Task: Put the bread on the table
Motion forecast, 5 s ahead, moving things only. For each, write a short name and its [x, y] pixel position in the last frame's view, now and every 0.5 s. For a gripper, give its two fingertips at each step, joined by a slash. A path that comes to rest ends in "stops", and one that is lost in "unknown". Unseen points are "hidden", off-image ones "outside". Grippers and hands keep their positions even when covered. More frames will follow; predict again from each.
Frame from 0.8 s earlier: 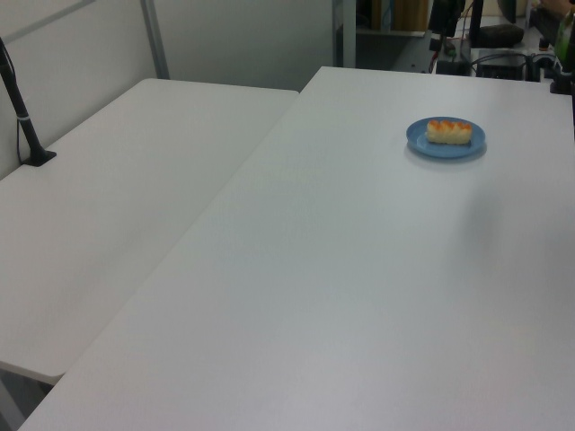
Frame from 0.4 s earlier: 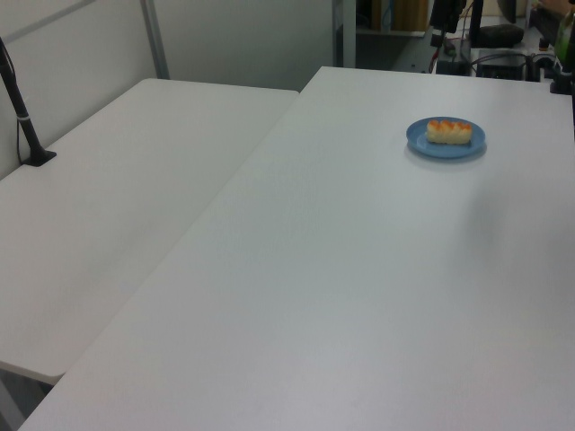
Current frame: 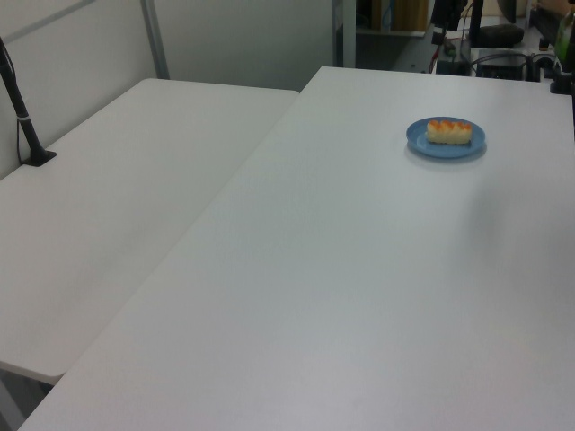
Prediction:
yellow bread loaf with orange top: [449, 132] [449, 132] [449, 132] [449, 132] [449, 132] [449, 130] [444, 100] [414, 120] [391, 169] [384, 188] [382, 195]
gripper: [451, 31]/[437, 45] [467, 31]/[459, 46] [475, 67]/[470, 84] [465, 102]/[461, 119] [456, 116]/[452, 132] [453, 129]/[452, 134] [454, 97]/[453, 101] [419, 116]/[416, 120] [397, 168]/[394, 174] [389, 186]/[383, 200] [396, 148]/[385, 169]

